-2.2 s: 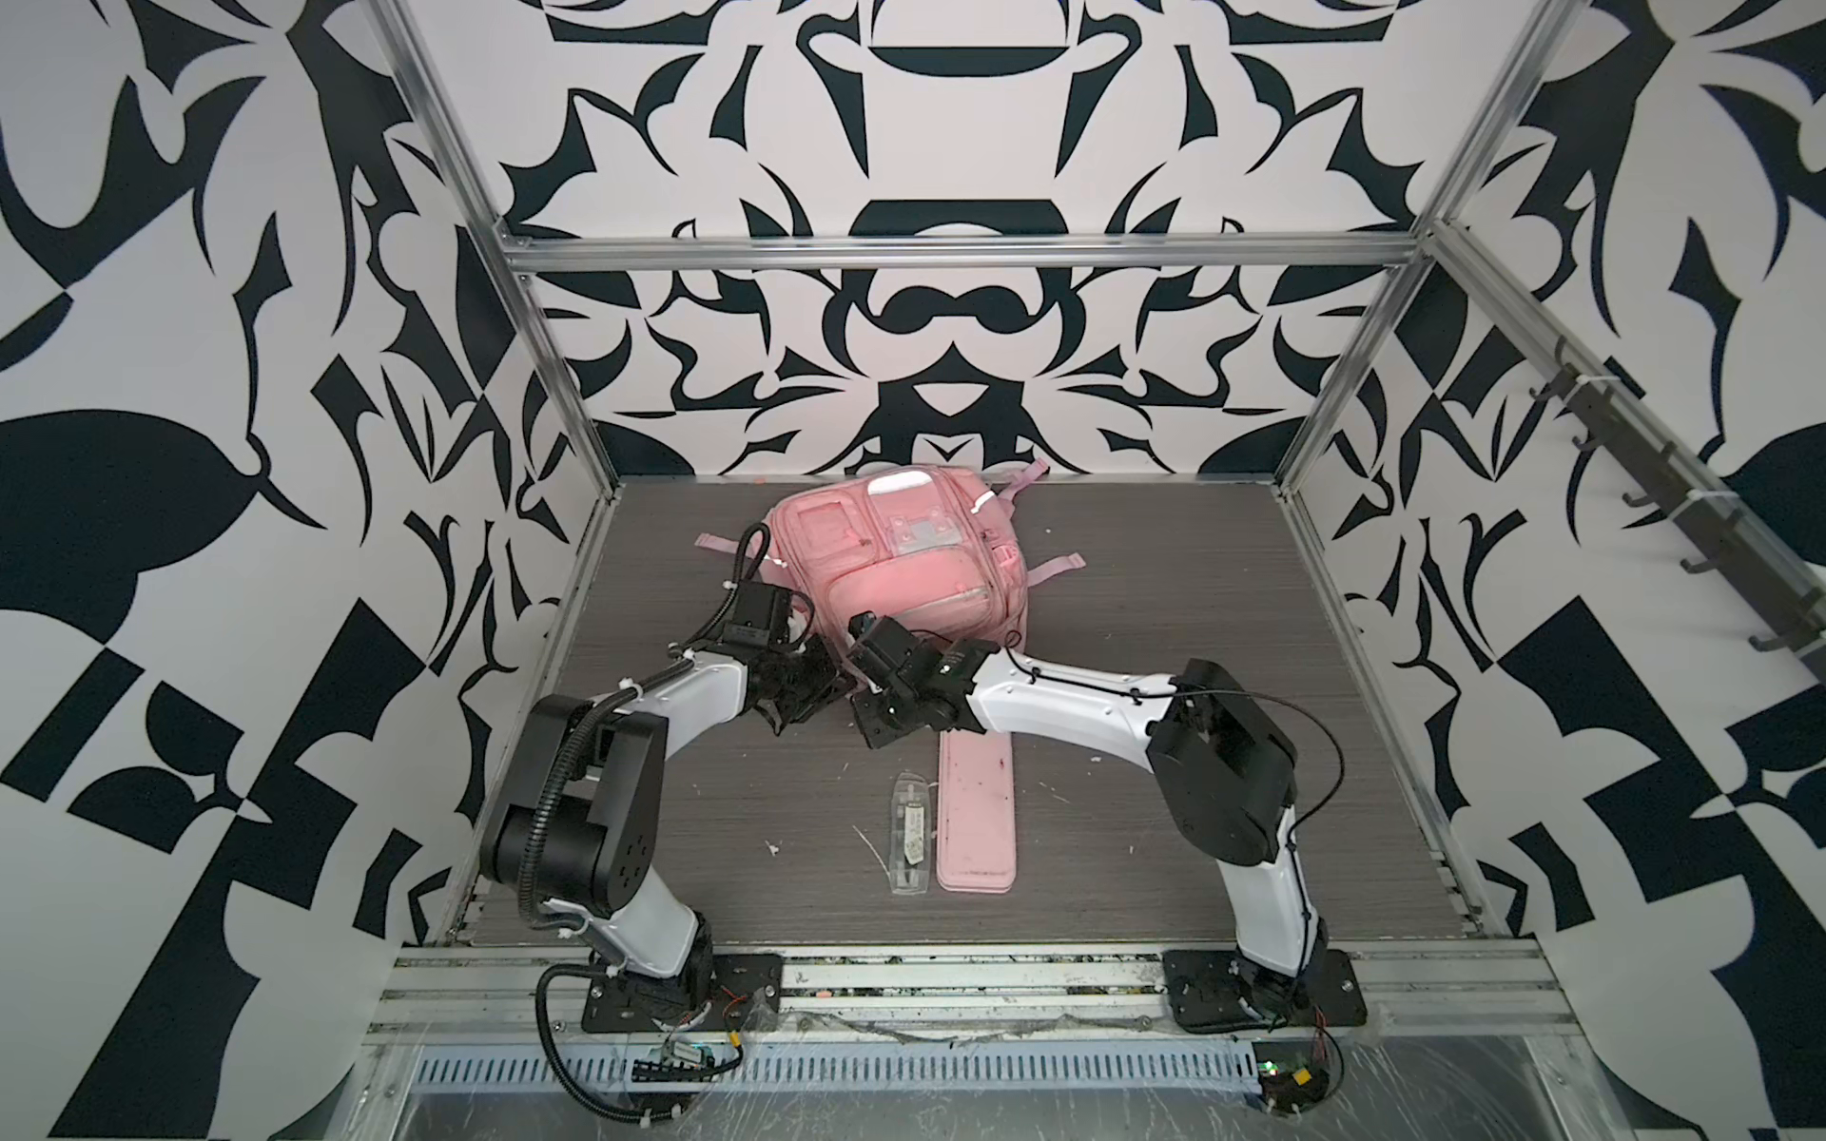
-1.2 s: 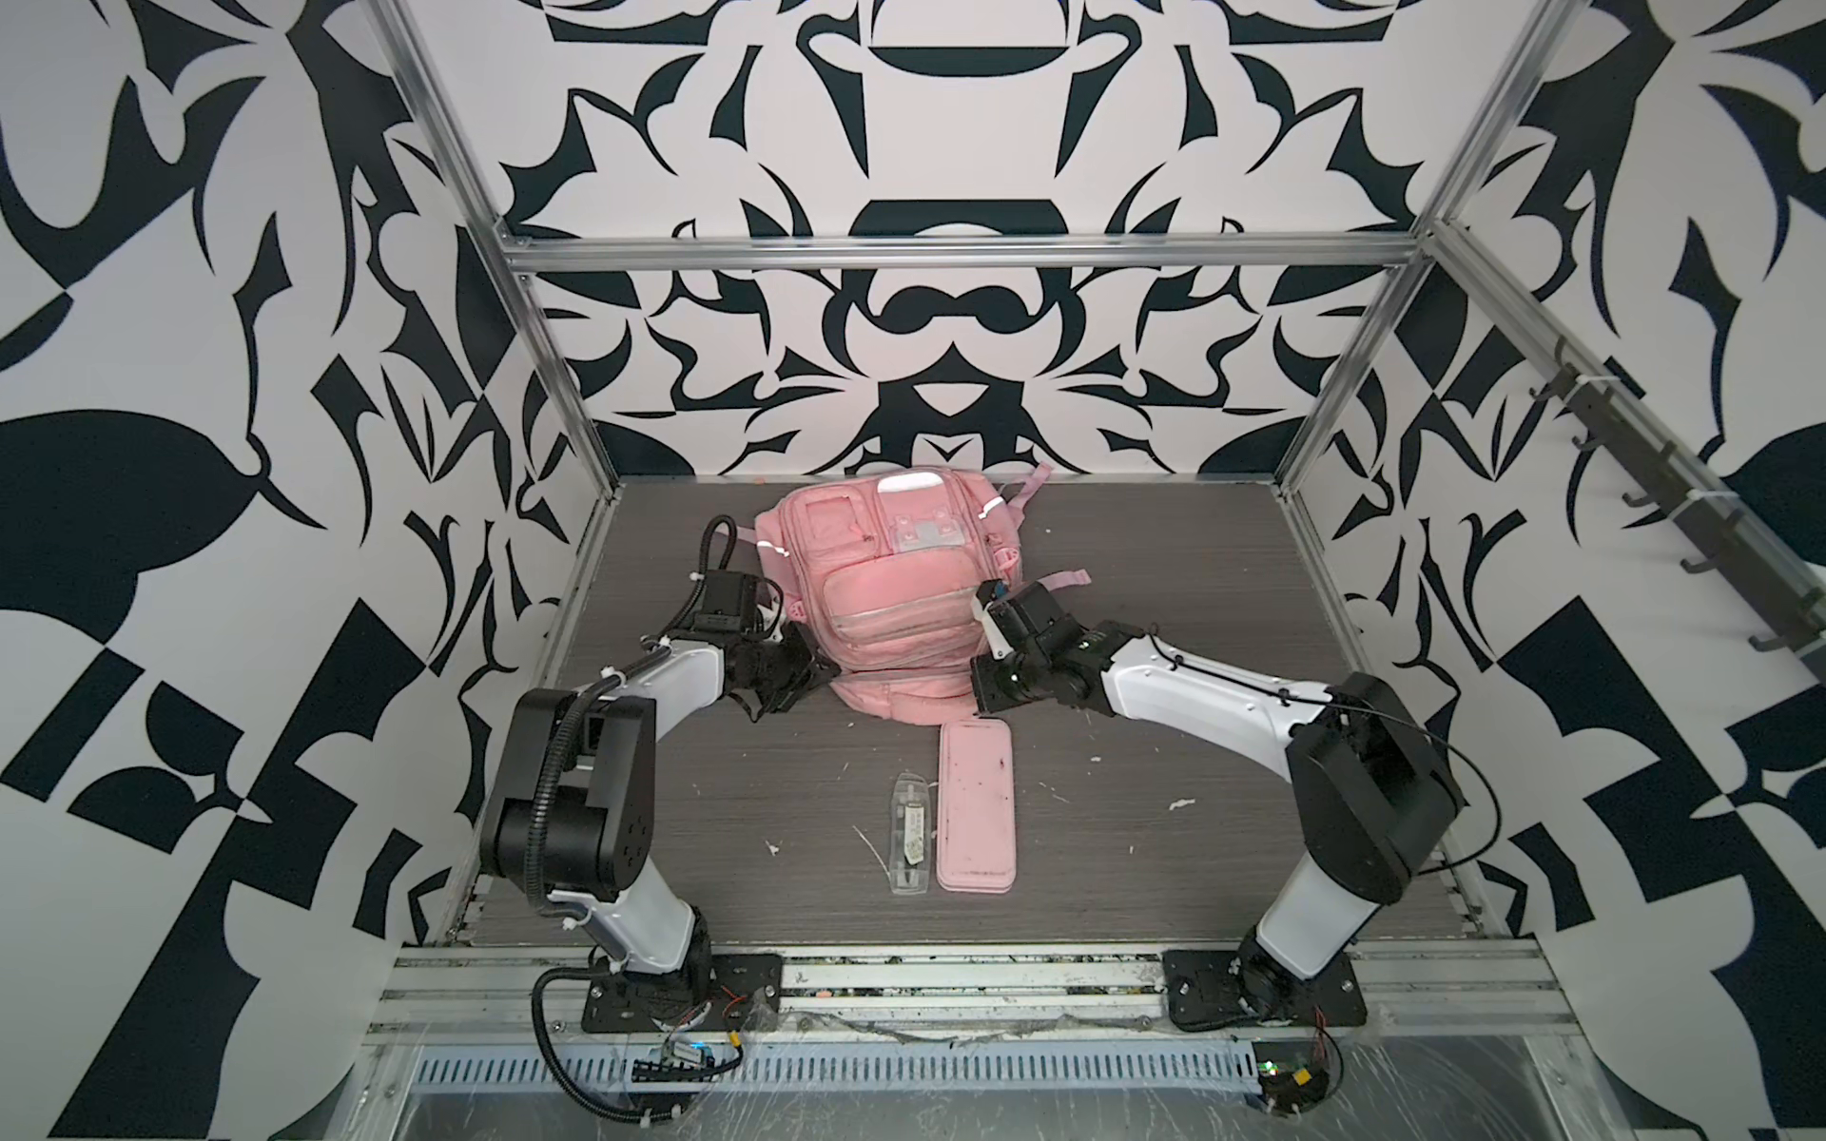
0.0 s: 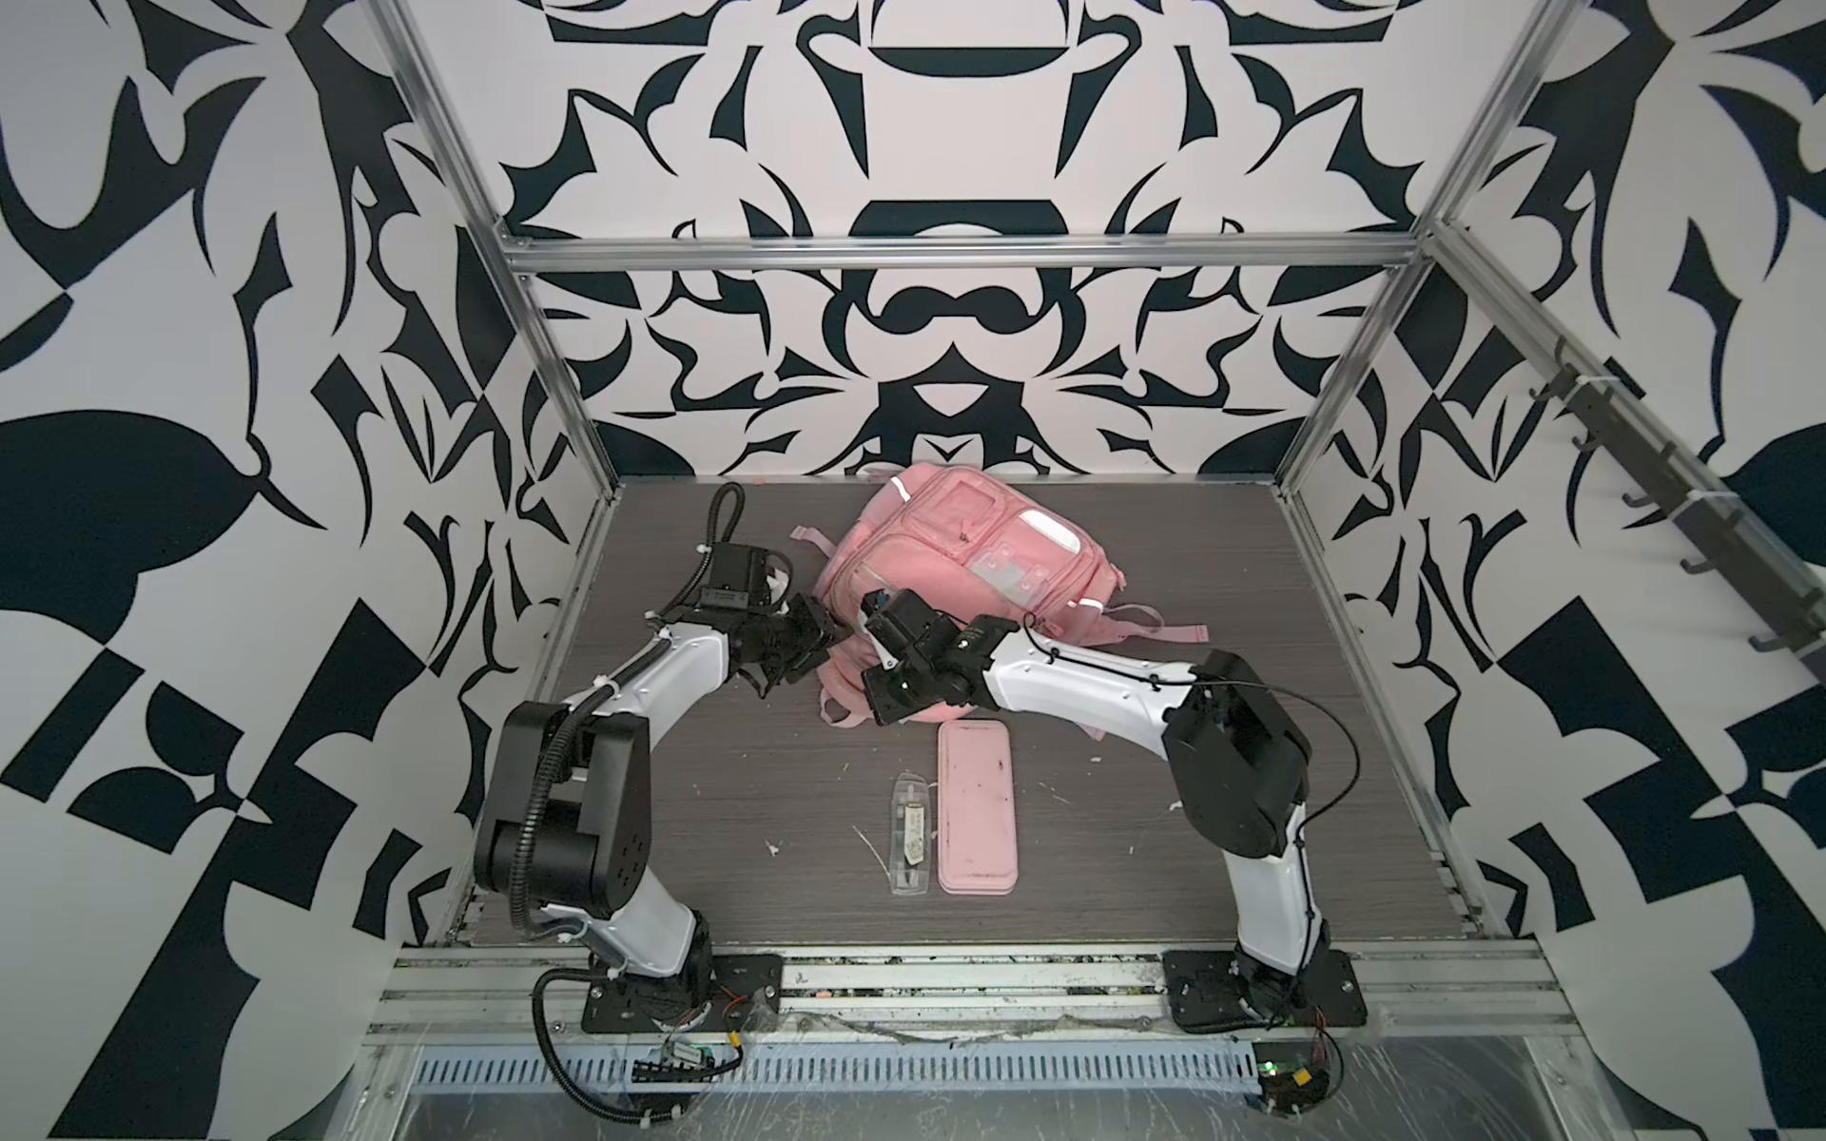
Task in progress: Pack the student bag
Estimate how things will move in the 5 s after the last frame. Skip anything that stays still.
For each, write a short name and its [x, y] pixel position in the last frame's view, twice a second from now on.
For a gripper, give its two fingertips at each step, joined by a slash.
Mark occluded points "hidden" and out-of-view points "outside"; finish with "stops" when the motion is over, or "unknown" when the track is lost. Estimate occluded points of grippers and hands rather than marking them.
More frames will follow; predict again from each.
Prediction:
robot's left gripper: [829, 654]/[852, 632] [846, 658]/[862, 641] [855, 652]/[855, 652] [853, 653]/[854, 653] [832, 648]/[832, 648] [830, 649]/[830, 648] [826, 650]/[827, 649] [823, 650]/[823, 650] [808, 651]/[818, 639] [830, 628]/[849, 612] [889, 651]/[909, 637]
robot's right gripper: [875, 697]/[878, 695] [868, 695]/[871, 694] [870, 693]/[872, 691] [889, 690]/[892, 689] [985, 694]/[988, 693] [1034, 676]/[1037, 675] [1058, 668]/[1061, 669] [1055, 671]/[1067, 673] [1073, 653]/[1101, 656] [1065, 645]/[1092, 648] [1024, 627]/[1055, 632]

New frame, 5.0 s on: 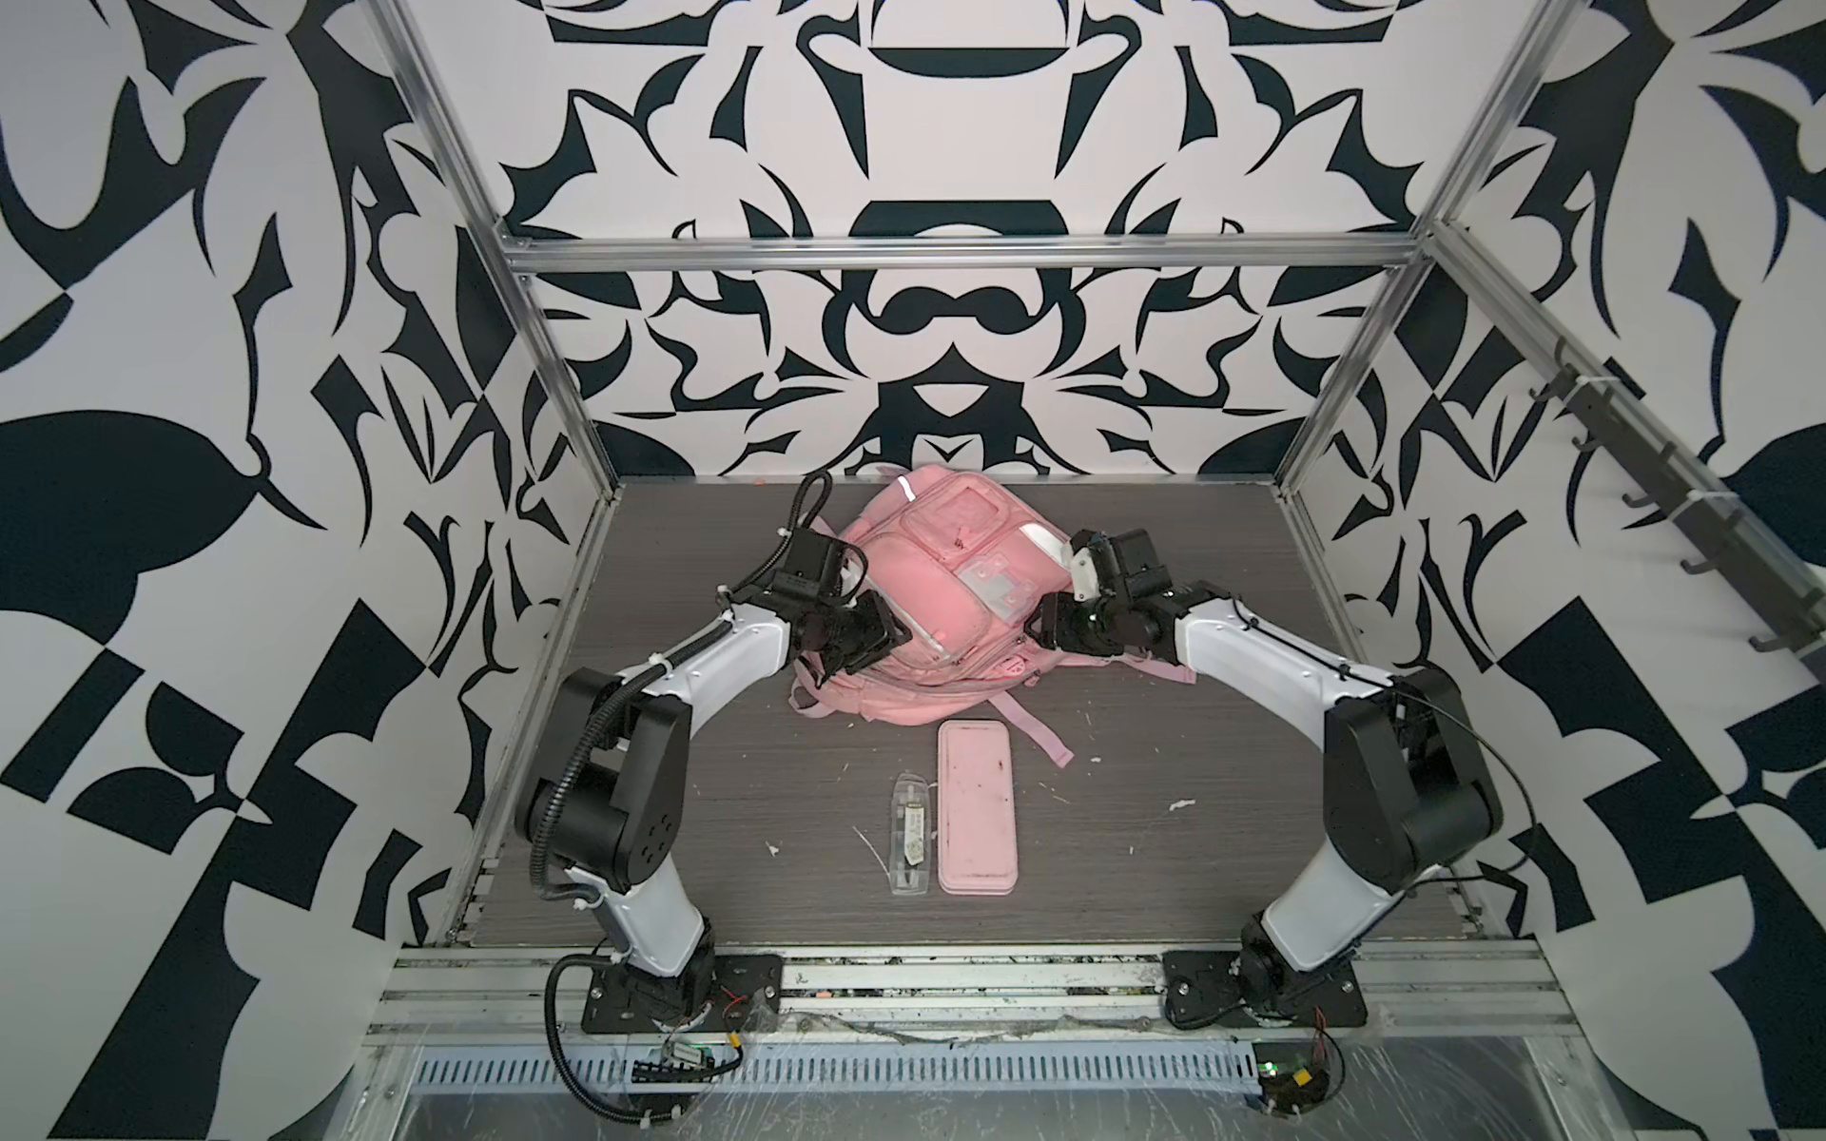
robot's right gripper: [1027, 627]/[1057, 632] [1013, 632]/[1043, 637] [1017, 629]/[1049, 635] [1016, 635]/[1050, 640] [1012, 639]/[1041, 645] [1023, 654]/[1040, 658] [1023, 664]/[1038, 667] [1029, 665]/[1031, 665] [1040, 658]/[1040, 658] [1018, 663]/[1019, 663] [987, 682]/[988, 682]

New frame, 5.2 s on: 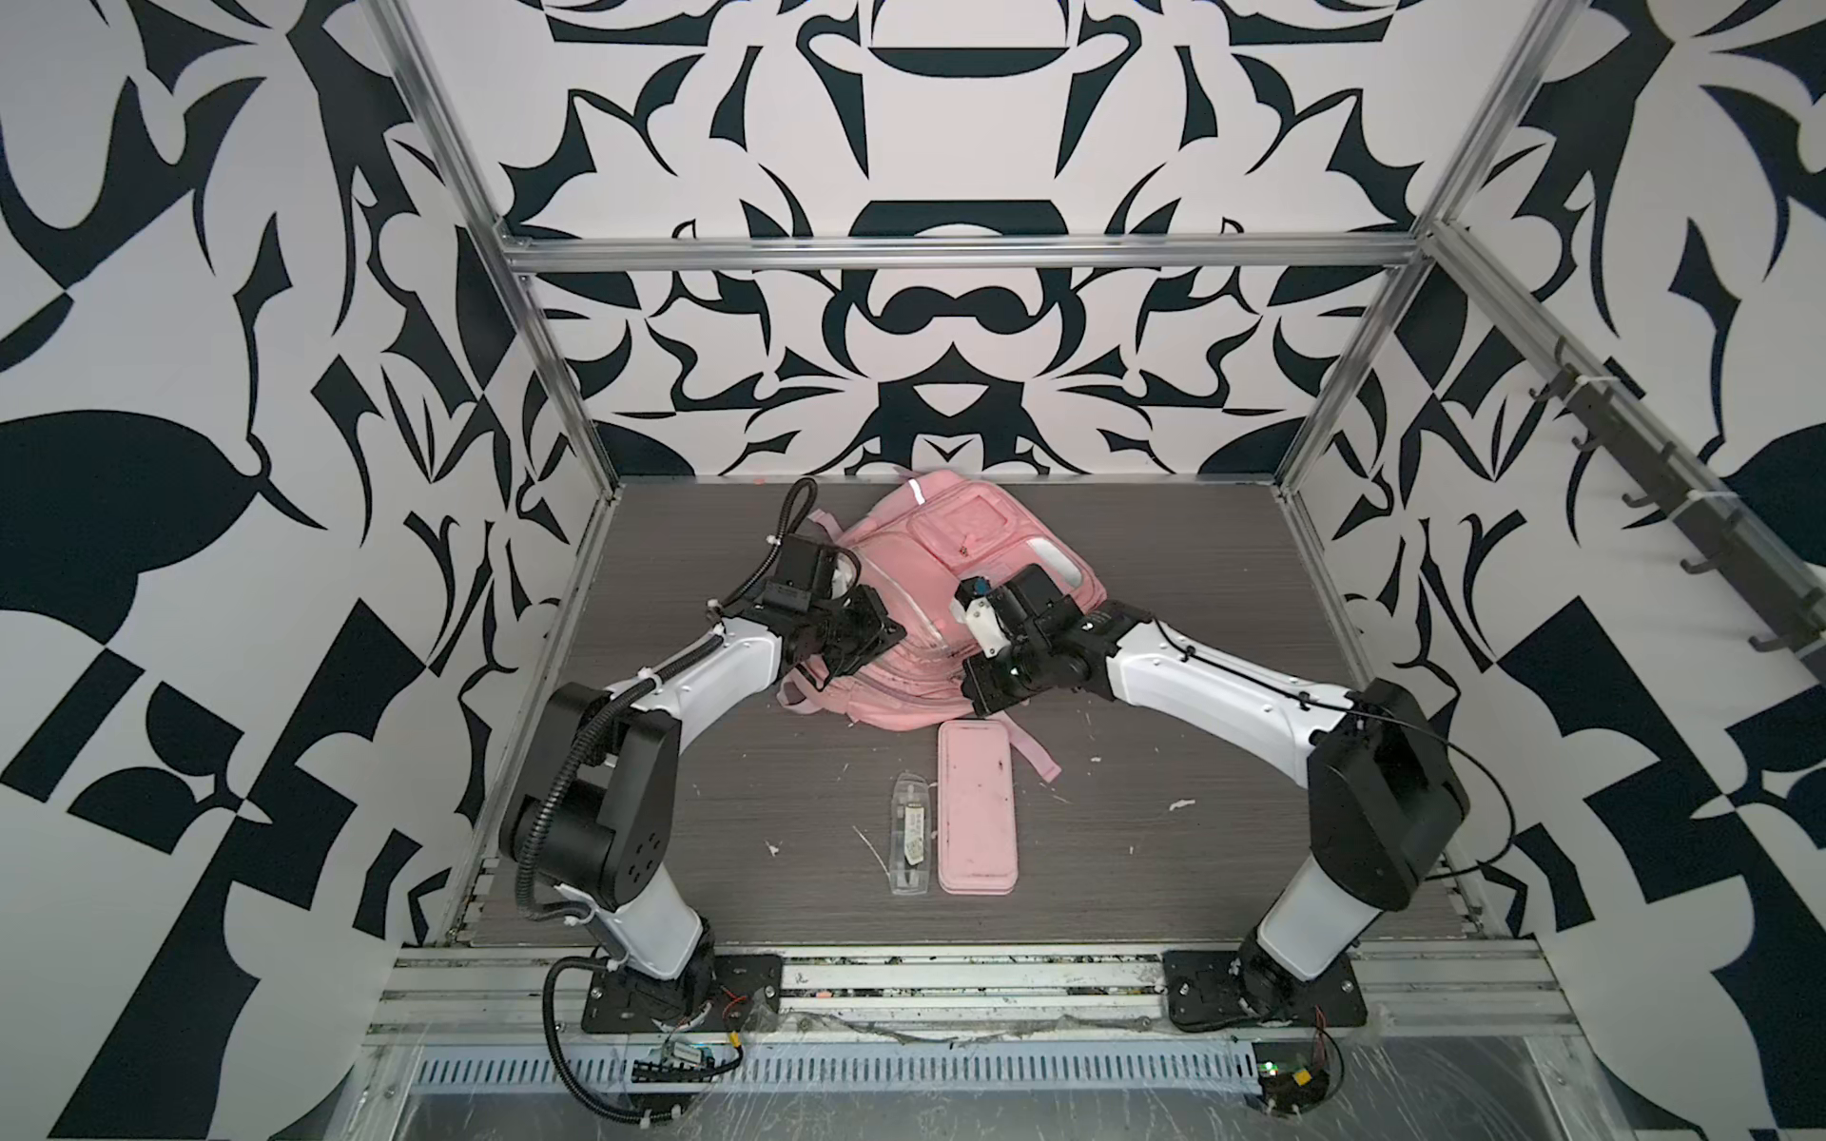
robot's right gripper: [963, 691]/[963, 691] [884, 684]/[884, 684] [927, 688]/[943, 683] [927, 684]/[952, 680] [941, 684]/[946, 684] [961, 683]/[962, 683] [971, 698]/[980, 698] [968, 687]/[989, 687] [958, 685]/[975, 684] [960, 691]/[964, 690] [947, 689]/[949, 689]

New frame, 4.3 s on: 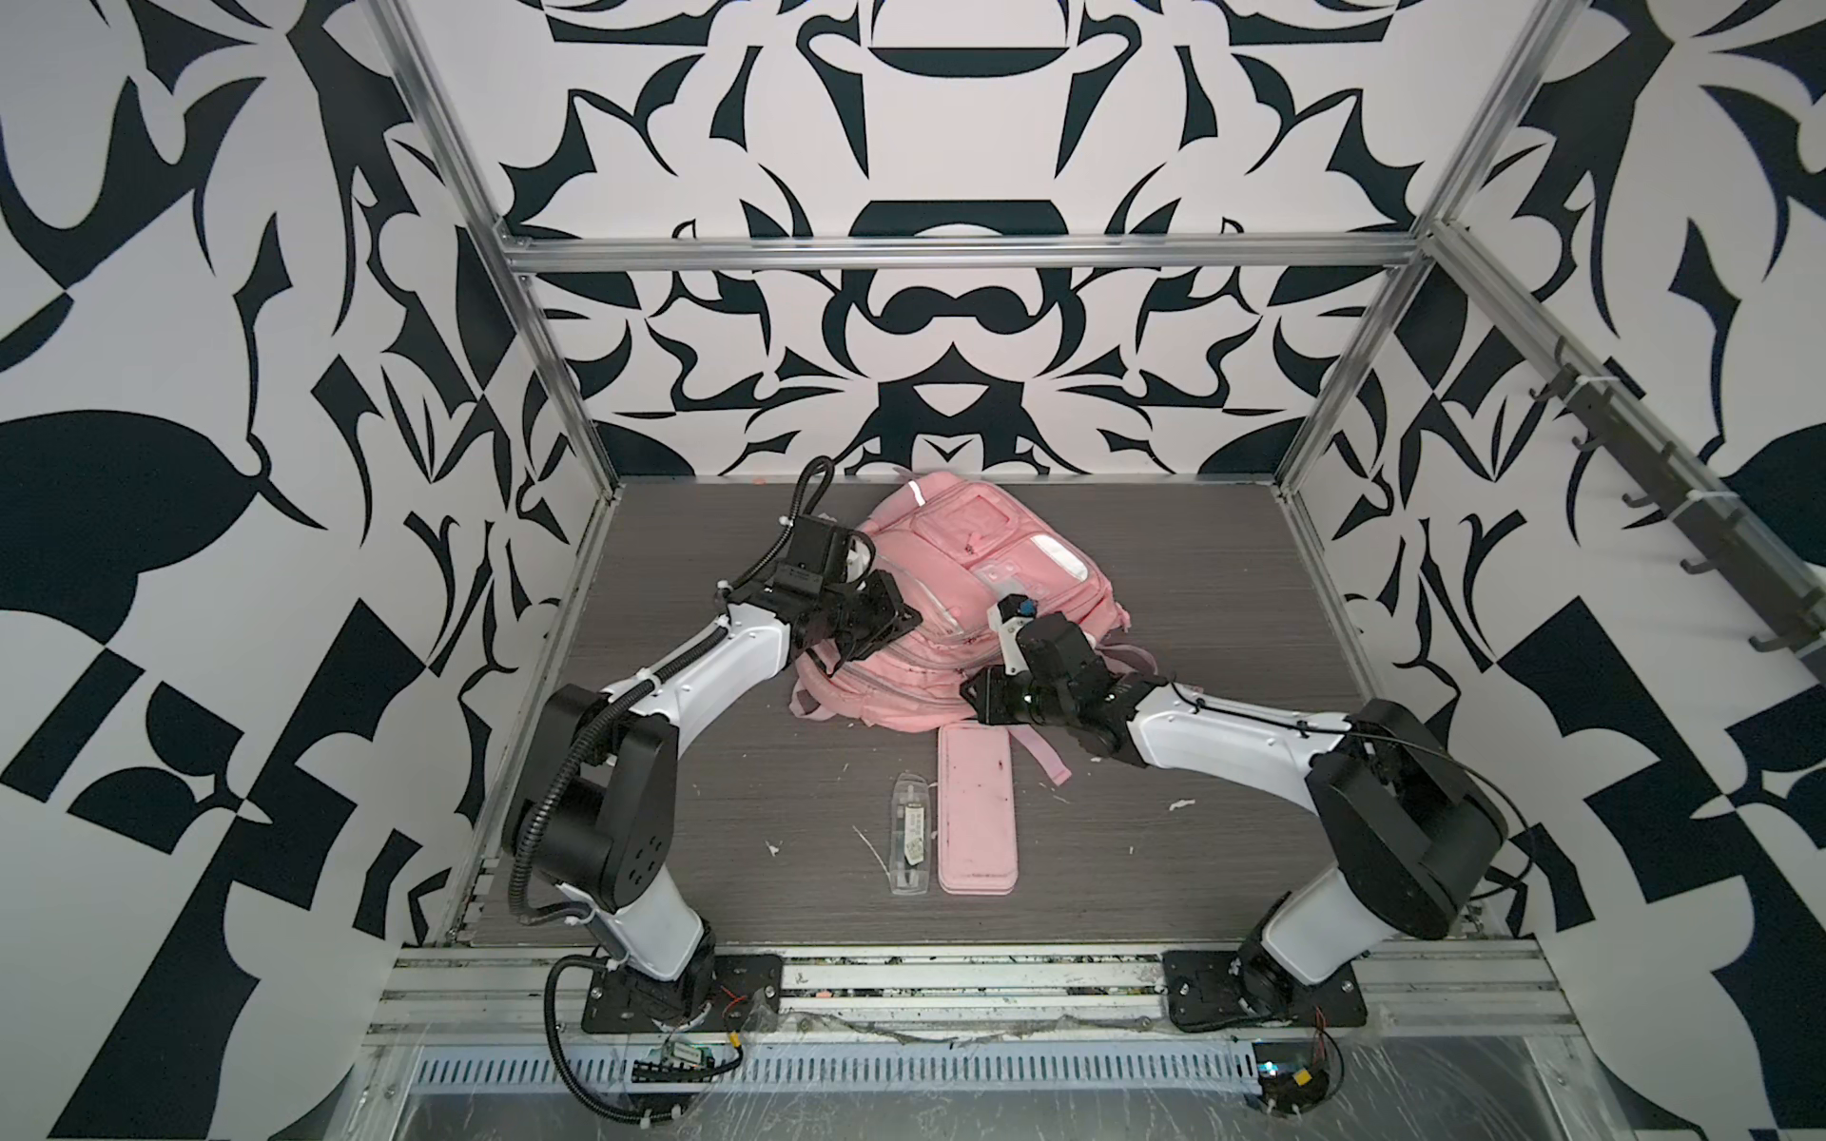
pink backpack: [956, 602] [956, 602] [956, 602] [969, 602] [1004, 599] [1007, 599] [1011, 599] [999, 605] [919, 602] [944, 598] [964, 596]
robot's left gripper: [918, 621]/[919, 620] [918, 621]/[919, 619] [918, 620]/[920, 619] [883, 621]/[907, 601] [881, 603]/[905, 587] [928, 609]/[946, 598] [937, 610]/[938, 609] [912, 611]/[914, 609] [865, 641]/[866, 639] [913, 616]/[914, 615] [907, 624]/[931, 603]
robot's right gripper: [962, 689]/[970, 689] [962, 692]/[964, 692] [900, 681]/[902, 681] [929, 678]/[931, 678] [1048, 665]/[1051, 665] [1054, 674]/[1056, 674] [1016, 696]/[1019, 696] [940, 675]/[942, 675] [915, 670]/[917, 670] [942, 663]/[944, 662] [928, 669]/[930, 669]

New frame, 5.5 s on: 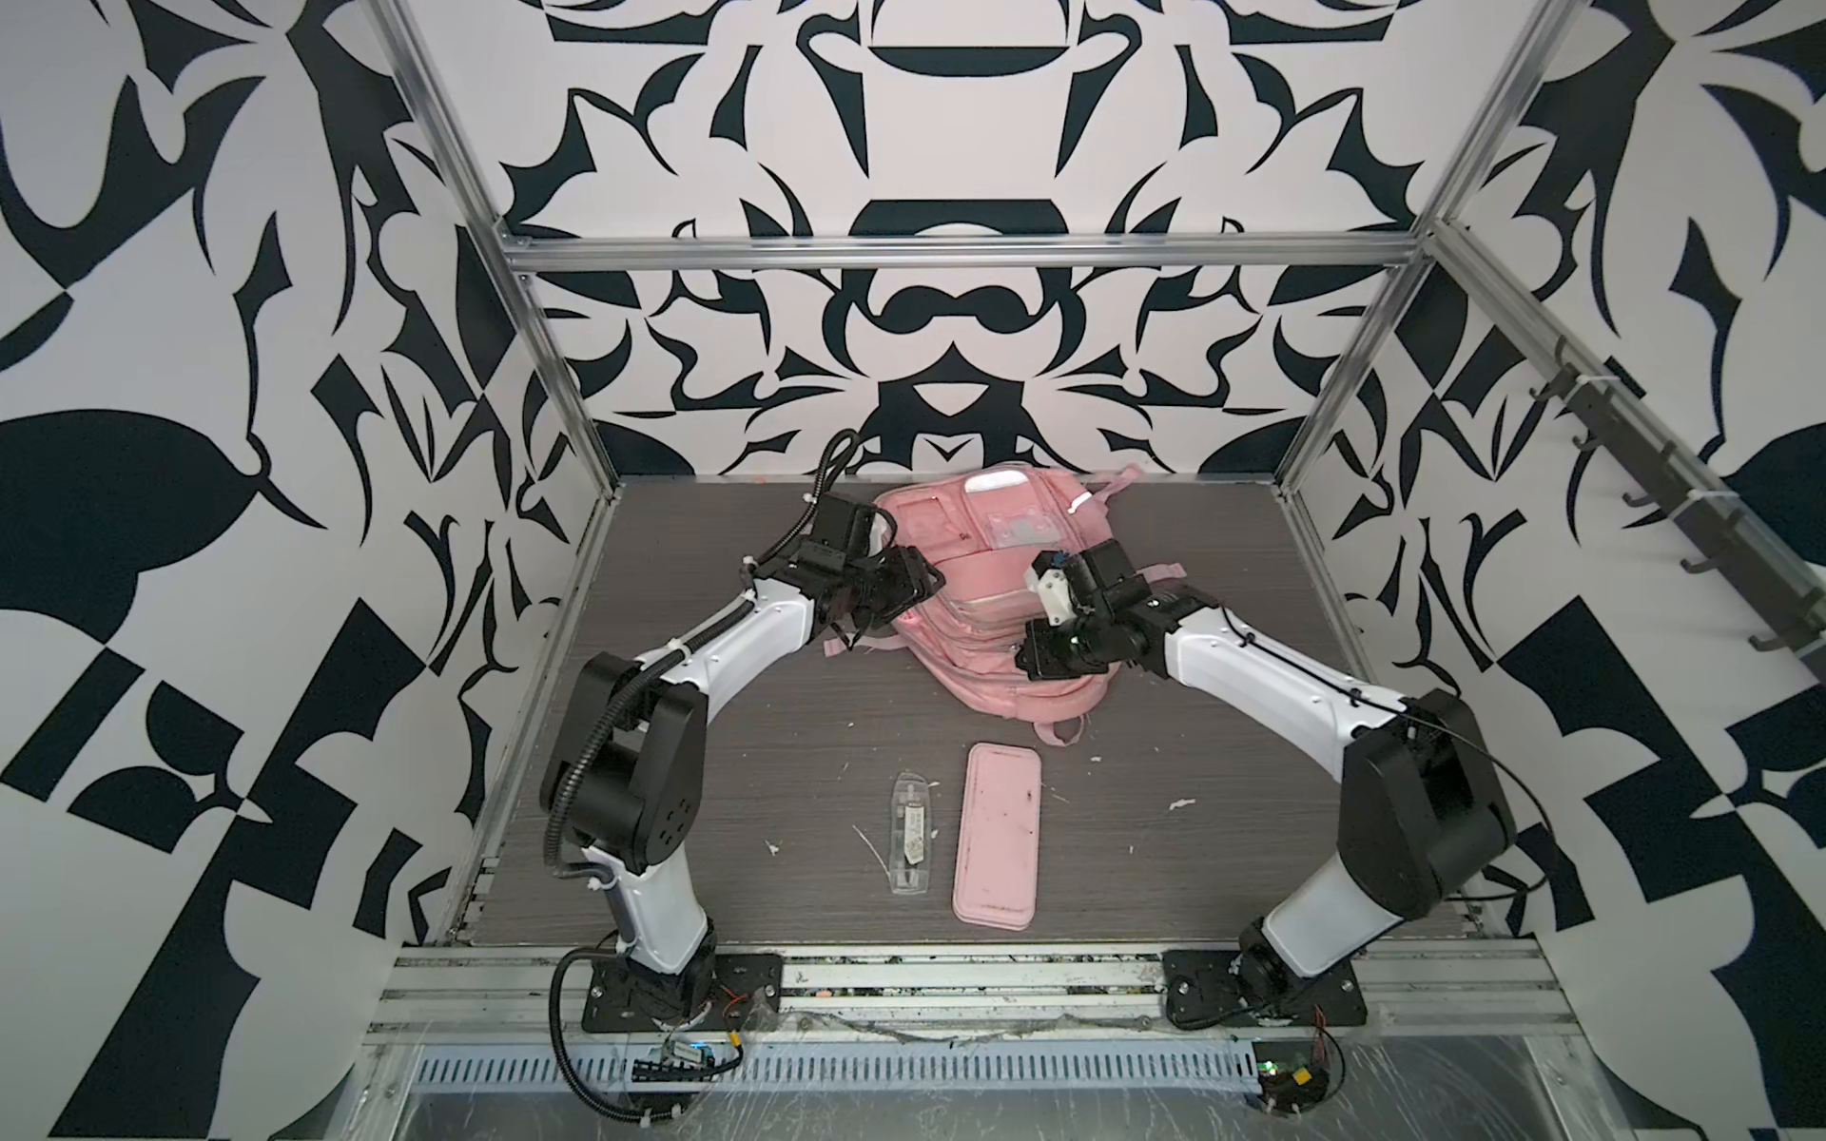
pink backpack: [1004, 588] [1028, 590] [1033, 590] [1031, 593] [1037, 594] [1046, 596] [1050, 599] [1041, 602] [982, 583] [960, 576] [957, 576]
robot's left gripper: [914, 601]/[944, 582] [959, 618]/[980, 605] [963, 619]/[983, 608] [954, 635]/[976, 622] [897, 618]/[919, 603] [894, 631]/[916, 617] [912, 622]/[913, 621] [892, 636]/[893, 636] [848, 645]/[849, 644] [833, 647]/[834, 646] [821, 657]/[839, 641]
robot's right gripper: [1018, 661]/[1021, 661] [1069, 672]/[1071, 672] [1024, 697]/[1026, 697] [970, 675]/[972, 675] [1021, 687]/[1023, 687] [1067, 694]/[1070, 694] [1046, 700]/[1048, 700] [982, 667]/[984, 667] [940, 650]/[942, 650] [935, 656]/[957, 656] [993, 684]/[1019, 683]

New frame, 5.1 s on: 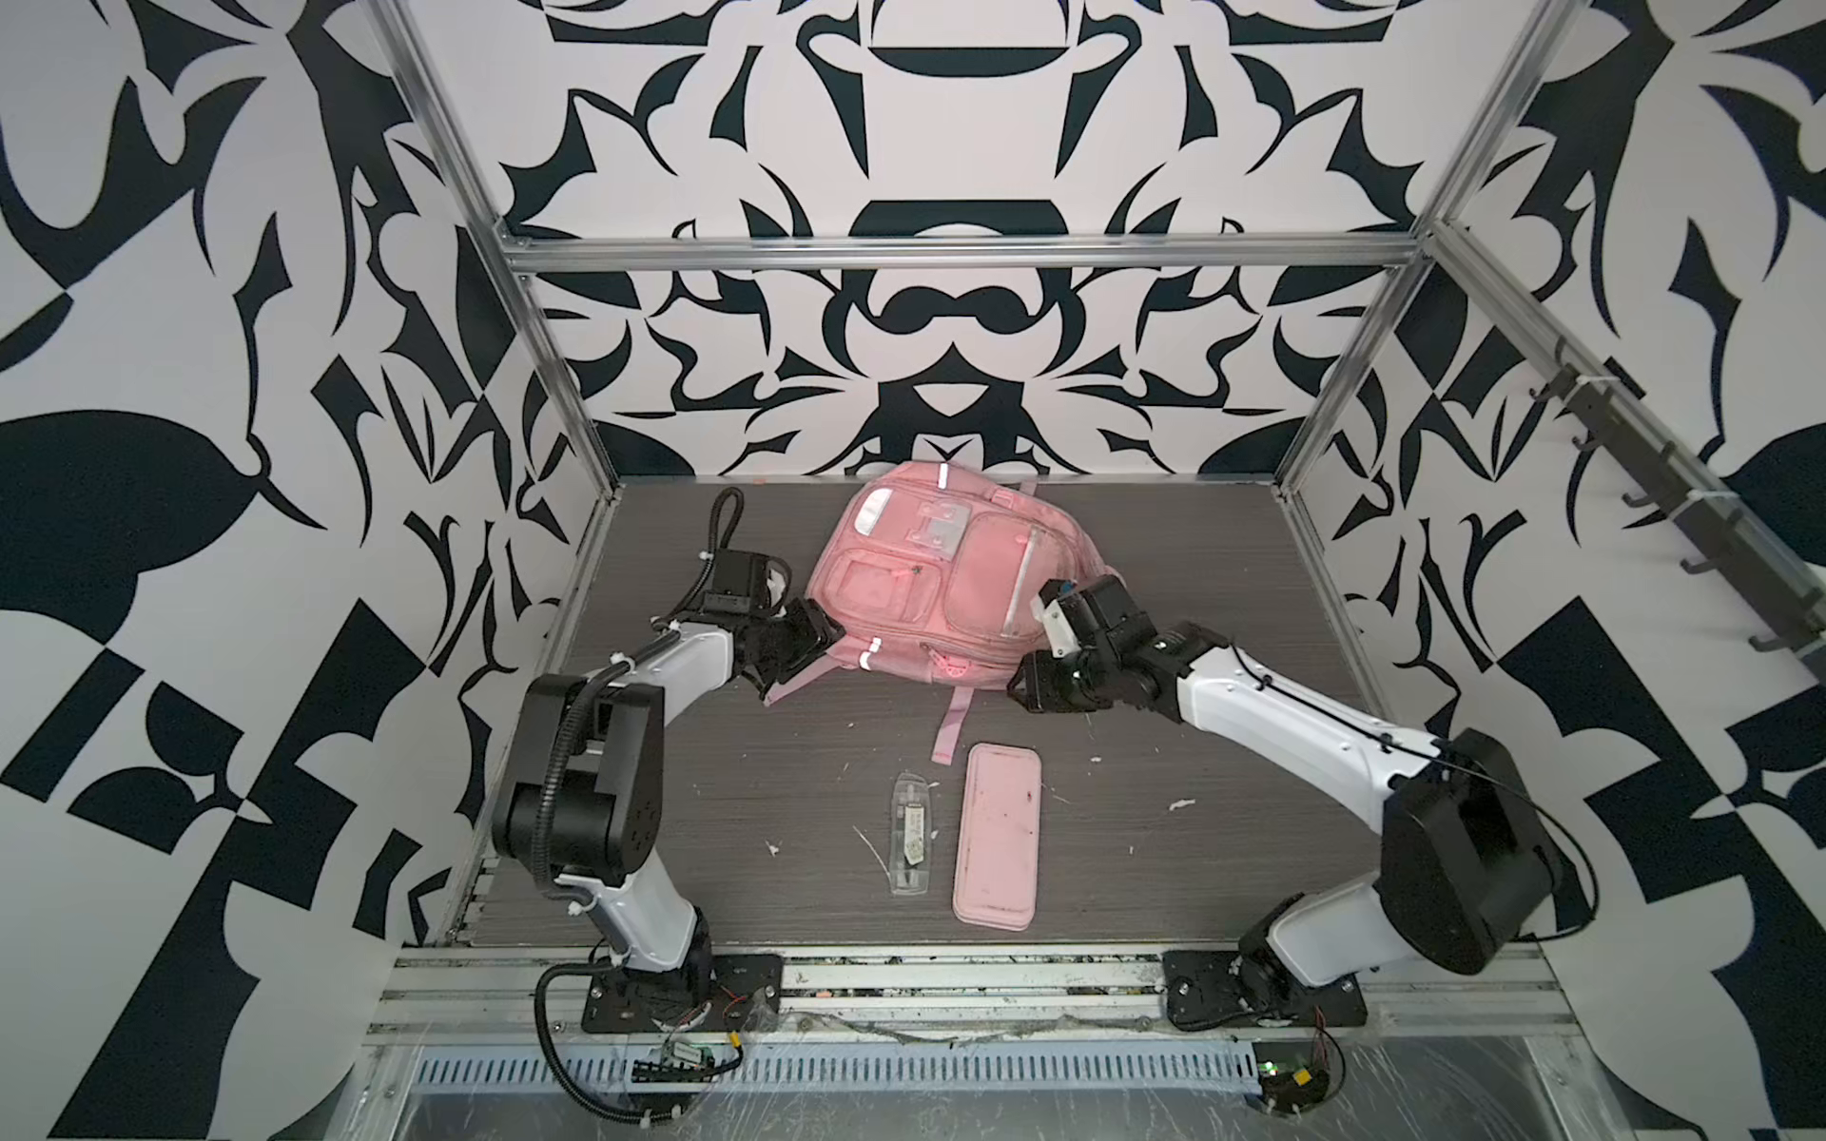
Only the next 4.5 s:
pink pencil case: [996, 836] [996, 836] [996, 836] [996, 836] [999, 836] [1001, 836] [1003, 832] [1006, 825] [1018, 794] [1103, 698]
robot's left gripper: [816, 654]/[842, 632] [841, 659]/[879, 637] [916, 725]/[961, 720] [957, 779]/[997, 781] [968, 798]/[990, 798] [974, 800]/[987, 798] [976, 794]/[990, 791] [973, 789]/[988, 784] [961, 763]/[982, 759] [980, 640]/[1010, 643]
robot's right gripper: [1010, 690]/[1035, 690] [1021, 721]/[1063, 724] [1033, 763]/[1075, 769] [1041, 818]/[1075, 829] [1023, 817]/[1055, 829] [1011, 809]/[1039, 824] [1007, 803]/[1032, 819] [1003, 797]/[1018, 807] [1013, 774]/[1024, 782] [1109, 672]/[1116, 684]

